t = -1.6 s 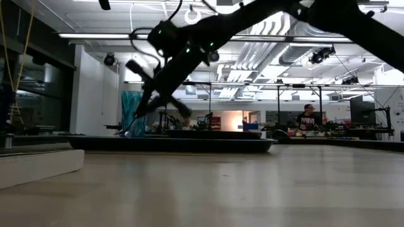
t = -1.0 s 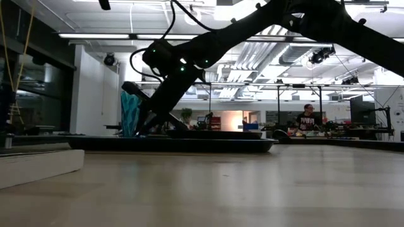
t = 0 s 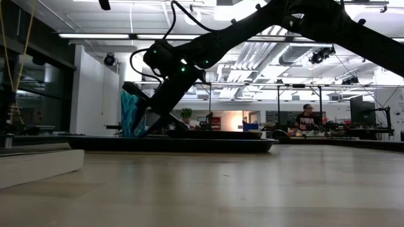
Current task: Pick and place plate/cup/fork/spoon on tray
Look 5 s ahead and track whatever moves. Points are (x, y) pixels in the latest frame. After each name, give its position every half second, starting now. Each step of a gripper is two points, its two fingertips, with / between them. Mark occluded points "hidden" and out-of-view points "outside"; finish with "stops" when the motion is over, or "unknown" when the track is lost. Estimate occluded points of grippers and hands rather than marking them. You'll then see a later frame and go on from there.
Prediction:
robot's left gripper: outside outside outside (147, 41)/(150, 29) (149, 126)/(149, 126) (140, 145)/(140, 145) (130, 143)/(130, 143) (126, 143)/(126, 143) (124, 135)/(124, 135) (120, 132)/(120, 132) (105, 145)/(105, 145)
robot's right gripper: (133, 131)/(140, 136) (131, 106)/(132, 107) (190, 99)/(190, 99) (253, 67)/(253, 67) (273, 67)/(273, 68) stops

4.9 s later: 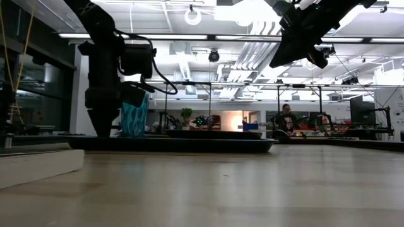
robot's left gripper: (104, 145)/(104, 145) (101, 142)/(101, 142) (122, 108)/(122, 108) (150, 8)/(150, 8) outside (141, 15)/(141, 15) (126, 21)/(126, 21) (121, 10)/(121, 10) (114, 3)/(114, 3) (115, 9)/(115, 9) (115, 10)/(115, 10)
robot's right gripper: (271, 67)/(271, 67) (271, 67)/(271, 67) (271, 67)/(271, 67) (263, 59)/(263, 59) (262, 57)/(262, 57) (262, 53)/(262, 53) (262, 53)/(262, 53) (259, 48)/(259, 48) (259, 47)/(259, 47) (264, 39)/(264, 39) (288, 12)/(288, 12)

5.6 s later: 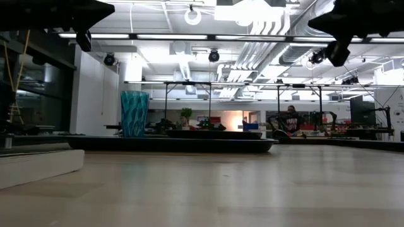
robot's left gripper: (115, 10)/(115, 10) (115, 10)/(115, 10) (110, 14)/(110, 14) (113, 37)/(113, 37) (113, 40)/(113, 40) (107, 61)/(107, 61) (103, 53)/(103, 53) stops
robot's right gripper: (308, 25)/(308, 25) (311, 34)/(311, 34) (306, 45)/(306, 45) (308, 35)/(308, 35) (313, 58)/(313, 58) (317, 62)/(317, 62) (316, 66)/(316, 66) stops

